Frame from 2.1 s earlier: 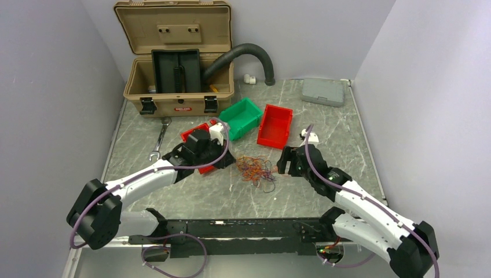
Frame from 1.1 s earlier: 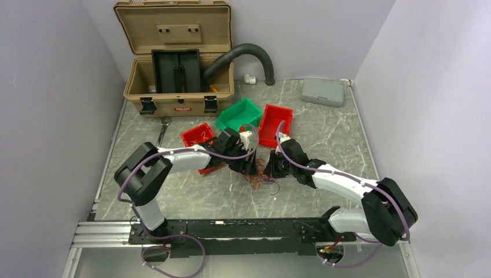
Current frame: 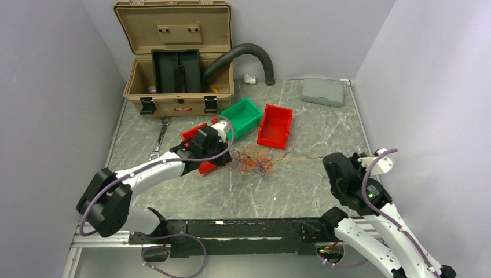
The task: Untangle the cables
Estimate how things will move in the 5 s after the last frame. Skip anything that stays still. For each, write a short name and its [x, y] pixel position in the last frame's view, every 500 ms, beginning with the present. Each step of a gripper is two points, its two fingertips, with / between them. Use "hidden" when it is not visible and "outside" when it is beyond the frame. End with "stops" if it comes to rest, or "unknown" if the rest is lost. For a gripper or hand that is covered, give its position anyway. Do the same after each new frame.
tangled cable bundle: [254, 161] [254, 161] [254, 166] [253, 168] [250, 173] stops
thin purple cable: [282, 159] [290, 152] [295, 148] [296, 146] [302, 121] [292, 100] [289, 98] [283, 89] [281, 92] [275, 99] [276, 118]
thin yellow cable: [269, 160] [271, 161] [261, 169] [259, 171] [256, 175] stops
thin orange cable: [254, 163] [254, 163] [254, 167] [253, 169] [251, 175] stops
robot's left gripper: [231, 159]/[231, 159] [232, 166]/[232, 166] [237, 165]/[237, 165] [235, 161]/[243, 166] [254, 135]/[267, 147] [265, 135]/[276, 147] [254, 142]/[266, 152] [243, 141]/[258, 149] [234, 143]/[249, 151] [232, 146]/[248, 154] [232, 147]/[247, 155]
robot's right gripper: [351, 158]/[351, 158] [393, 144]/[394, 145] [342, 134]/[343, 134] [323, 143]/[323, 143] [324, 94]/[324, 94] [304, 89]/[304, 89] [301, 84]/[302, 84] [298, 73]/[299, 73] [291, 77]/[292, 77] [291, 78]/[291, 78] [289, 98]/[289, 98]

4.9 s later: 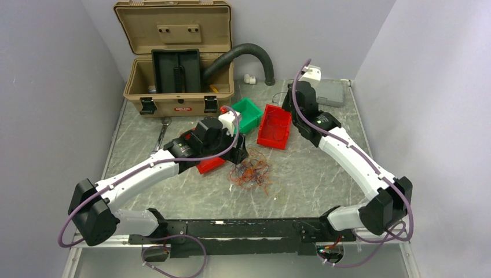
thin purple cable: [276, 117] [273, 126] [277, 128] [279, 126] [276, 127] stops
robot's left gripper: [232, 147]/[248, 155] [230, 148]/[246, 155] [229, 148]/[245, 155] [229, 148]/[245, 155] [228, 149]/[244, 157] [227, 149]/[243, 156] [226, 150]/[242, 157] [221, 156]/[239, 162] [219, 166]/[236, 172] [223, 169]/[240, 174] [225, 173]/[241, 177]
robot's right gripper: [290, 96]/[290, 96] [286, 111]/[287, 111] [303, 108]/[303, 108] [298, 110]/[299, 110] [284, 112]/[285, 112] [278, 115]/[278, 115] [278, 125]/[279, 125] [274, 113]/[290, 115] [273, 137]/[293, 138] [267, 168]/[283, 168] [261, 171]/[273, 171]

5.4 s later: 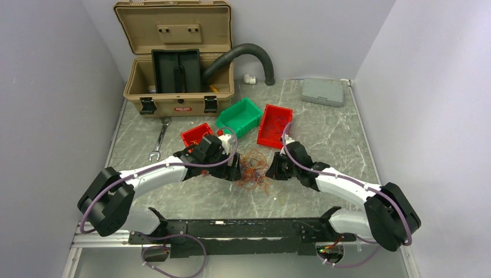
tangled cable bundle: [253, 170] [253, 170] [255, 170] [255, 170] [248, 170] [243, 170] [243, 170] [245, 172] [258, 168] [272, 165] [261, 177]
thin yellow cable: [259, 174] [259, 174] [262, 168] [271, 161] [296, 156] [302, 156] [299, 153] [292, 125] [286, 131] [279, 140] [275, 148]
thin orange cable: [254, 173] [254, 173] [256, 174] [256, 174] [249, 174] [246, 174] [245, 174] [247, 175] [259, 172] [272, 168] [262, 180]
robot's left gripper: [225, 173]/[241, 178] [226, 173]/[242, 178] [236, 175]/[250, 177] [241, 175]/[242, 175] [230, 170]/[230, 170] [225, 167]/[226, 167] [219, 162]/[228, 164] [243, 153]/[254, 167] [264, 159]/[265, 160] [271, 135]/[271, 135] [272, 140]/[272, 140]
robot's right gripper: [266, 174]/[267, 174] [271, 169]/[272, 169] [272, 162]/[273, 162] [284, 157]/[284, 157] [322, 148]/[322, 148] [332, 144]/[333, 144] [319, 143]/[320, 143] [306, 111]/[307, 111] [311, 101]/[311, 101] [303, 133]/[303, 133] [273, 149]/[284, 143]

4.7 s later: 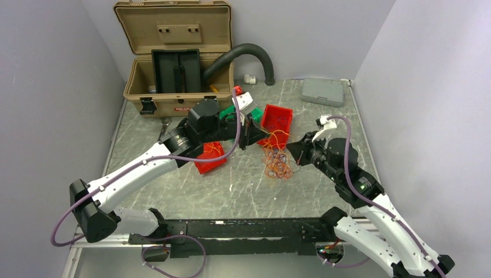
tangled cable bundle: [278, 163] [256, 175] [251, 175] [250, 176] [254, 170] [264, 163] stops
thin yellow cable: [276, 144] [273, 152] [270, 156] [268, 156] [270, 147] [263, 132] [238, 123] [219, 133] [207, 136] [203, 134] [203, 137]
thin orange cable: [278, 166] [257, 177] [252, 176] [251, 178] [255, 172] [267, 165] [269, 165] [270, 166] stops
robot's left gripper: [270, 134]/[270, 134] [269, 143]/[269, 143] [263, 144]/[263, 144] [267, 151]/[267, 151] [274, 138]/[274, 138] [262, 113]/[262, 113] [225, 105]/[225, 105] [206, 120]/[206, 120] [191, 124]/[191, 124] [187, 114]/[187, 114] [188, 117]/[188, 117]
robot's right gripper: [287, 144]/[287, 144] [273, 156]/[287, 152] [279, 173]/[292, 173] [265, 174]/[279, 170] [254, 173]/[267, 167] [269, 167]/[279, 169] [276, 164]/[292, 167] [275, 157]/[293, 157] [274, 157]/[292, 158] [268, 157]/[286, 157] [262, 146]/[280, 145]

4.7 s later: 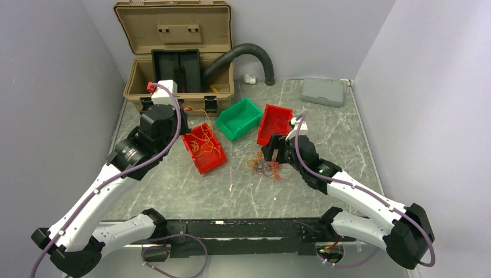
thin yellow cable: [202, 133] [203, 140] [205, 144] stops
robot's left gripper: [186, 113]/[186, 113] [185, 126]/[185, 126] [184, 136]/[184, 136] [190, 140]/[190, 140] [185, 143]/[185, 143] [184, 143]/[184, 143] [189, 141]/[189, 141] [184, 137]/[201, 134] [203, 137]/[219, 134] [206, 137]/[206, 137] [198, 140]/[198, 140]
robot's right gripper: [263, 148]/[280, 147] [265, 144]/[283, 144] [266, 147]/[284, 146] [273, 149]/[291, 149] [276, 153]/[294, 153] stops

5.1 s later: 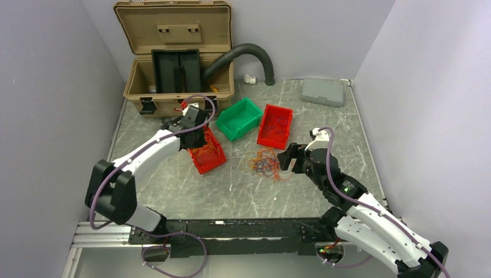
tangled cable bundle: [265, 164] [265, 164] [265, 164] [266, 164] [266, 165] [259, 167] [245, 170] [237, 180] [255, 180] stops
thin orange cable: [273, 167] [273, 167] [273, 167] [274, 166] [280, 162] [289, 154] [299, 148] [304, 155] [298, 151] [295, 140] [296, 138]
robot's left gripper: [199, 144]/[199, 144] [203, 150]/[210, 149] [204, 141]/[224, 143] [238, 150]/[254, 157] [257, 157]/[263, 159] [242, 162]/[242, 162] [225, 165]/[225, 165] [214, 177]/[214, 177] [211, 150]/[230, 156] [250, 139]/[265, 151] [285, 154]/[292, 165]
robot's right gripper: [279, 154]/[297, 154] [277, 157]/[296, 157] [280, 163]/[296, 166] [288, 172]/[290, 173] [294, 162]/[294, 162] [326, 133]/[326, 133] [351, 129]/[352, 129] [369, 134]/[369, 134] [326, 118]/[326, 118] [317, 110]/[318, 110] [318, 107]/[319, 107]

